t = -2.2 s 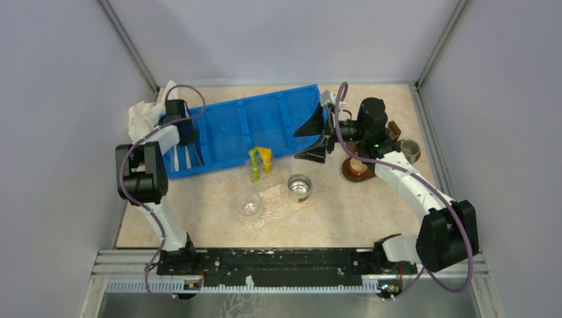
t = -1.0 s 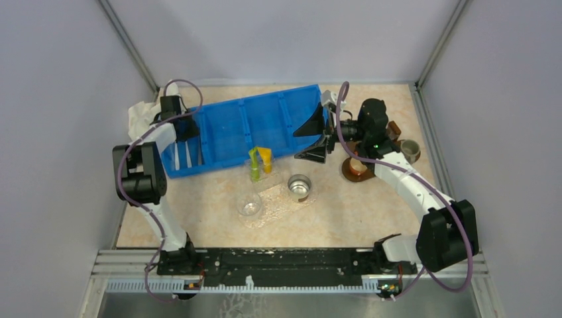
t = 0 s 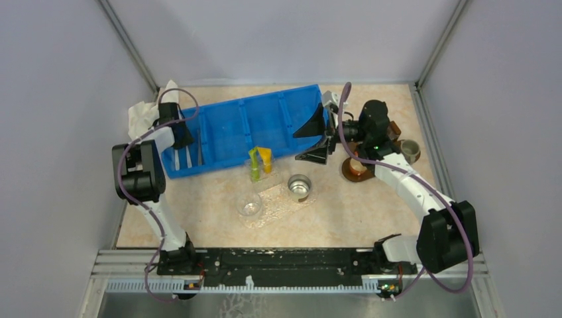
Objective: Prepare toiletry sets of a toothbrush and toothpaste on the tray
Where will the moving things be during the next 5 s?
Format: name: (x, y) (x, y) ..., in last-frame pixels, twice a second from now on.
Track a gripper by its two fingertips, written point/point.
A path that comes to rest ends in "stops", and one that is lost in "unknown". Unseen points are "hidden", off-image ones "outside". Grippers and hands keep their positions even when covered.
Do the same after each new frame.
robot's left gripper: (185, 145)/(191, 143) (188, 143)/(188, 143) (185, 143)/(185, 143) (183, 140)/(187, 138) (188, 145)/(194, 143) (189, 138)/(192, 137) (191, 136)/(191, 136) (183, 125)/(186, 124) (188, 137)/(193, 135) (190, 136)/(195, 134) (193, 134)/(193, 134)

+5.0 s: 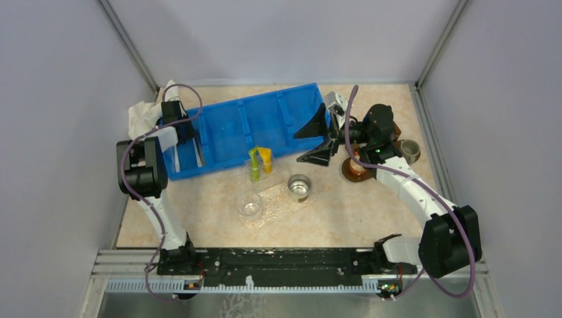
white toothbrush: (195, 146) (194, 146) (189, 140) (175, 121) (174, 135) (183, 142) (195, 148) stops
robot's left gripper: (193, 134)/(193, 134) (188, 128)/(188, 128) (178, 117)/(178, 117) (170, 107)/(170, 107) (168, 114)/(172, 112) (184, 136)/(193, 130) (192, 147)/(199, 142) (193, 145)/(196, 144) (189, 144)/(194, 142) stops
robot's right gripper: (296, 158)/(293, 137) (296, 158)/(293, 137) (290, 162)/(286, 141) (271, 151)/(269, 131) (263, 149)/(260, 129) (265, 158)/(263, 138) (267, 160)/(265, 140) (269, 159)/(266, 140) (279, 156)/(276, 135) stops

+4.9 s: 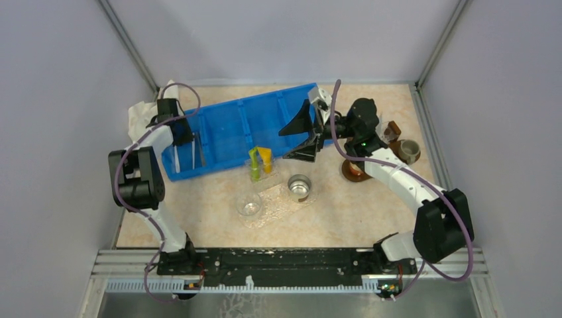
white toothbrush: (193, 148) (193, 148) (192, 148) (190, 138) (214, 134) (235, 145) (250, 153) (262, 160) (270, 165) (284, 169) (285, 172)
robot's left gripper: (189, 140)/(191, 140) (191, 145)/(196, 144) (191, 144)/(191, 144) (182, 123)/(182, 123) (214, 119)/(214, 119) (253, 140)/(253, 140) (265, 145)/(265, 145) (266, 146)/(266, 146) (276, 152)/(276, 152) (294, 158)/(294, 158) (298, 165)/(298, 165)
robot's right gripper: (283, 154)/(279, 133) (283, 154)/(279, 133) (283, 154)/(279, 133) (284, 158)/(278, 137) (312, 182)/(302, 153) (316, 169)/(309, 145) (311, 139)/(302, 120) (291, 90)/(293, 57) (314, 166)/(306, 131) (292, 197)/(277, 181) (282, 178)/(282, 177)

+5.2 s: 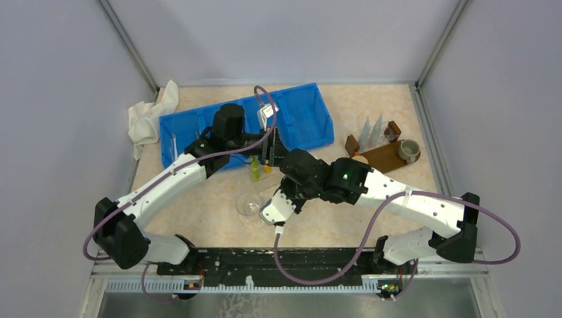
white toothbrush: (285, 174) (298, 193) (308, 185) (307, 167) (304, 150) (300, 152) (293, 154) (273, 161) (248, 175) (244, 184) (246, 186)
robot's left gripper: (295, 163)/(300, 165) (267, 148)/(278, 159) (260, 143)/(270, 161) (259, 139)/(267, 162) (271, 126)/(279, 150) (283, 131)/(285, 149) (295, 141)/(295, 141) (270, 146)/(270, 146) (247, 161)/(247, 161) (243, 170)/(243, 170) (246, 173)/(246, 173)
robot's right gripper: (285, 182)/(284, 181) (291, 193)/(291, 192) (303, 186)/(302, 185) (300, 176)/(300, 175) (295, 153)/(294, 152) (291, 151)/(291, 150) (286, 156)/(286, 156) (298, 170)/(297, 148) (304, 169)/(307, 147) stops

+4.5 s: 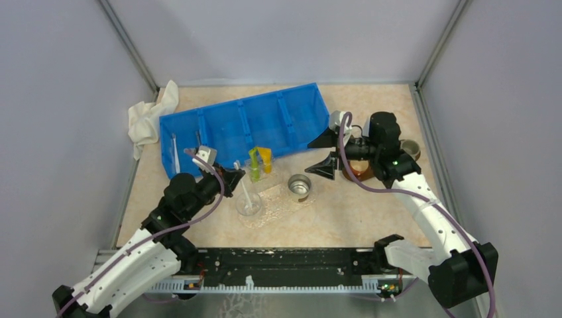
robot's left gripper: (243, 170)/(243, 170) (246, 173)/(246, 173) (247, 173)/(248, 173) (240, 170)/(252, 174) (221, 141)/(245, 145) (180, 111)/(194, 103) (185, 127)/(190, 123) (193, 138)/(198, 134) (196, 140)/(199, 137) (197, 145)/(199, 143) (190, 146)/(192, 145)

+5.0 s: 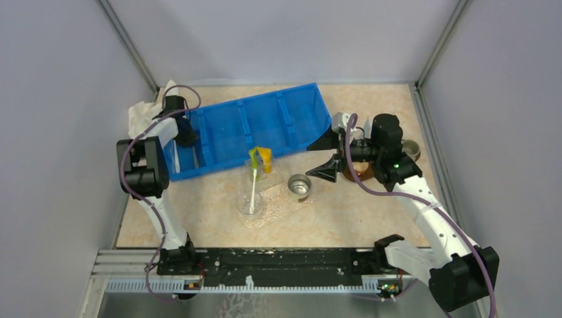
gray toothbrush: (194, 148) (193, 148) (192, 148) (192, 148) (191, 148) (191, 148) (191, 148) (191, 148) (190, 147) (188, 145) (187, 133)
robot's left gripper: (190, 146)/(192, 145) (188, 145)/(192, 144) (190, 144)/(191, 143) (190, 142)/(190, 142) (188, 142)/(191, 141) (185, 138)/(191, 136) (186, 136)/(189, 135) (187, 134)/(187, 134) (184, 131)/(184, 131) (179, 122)/(179, 122) (173, 117)/(173, 117)

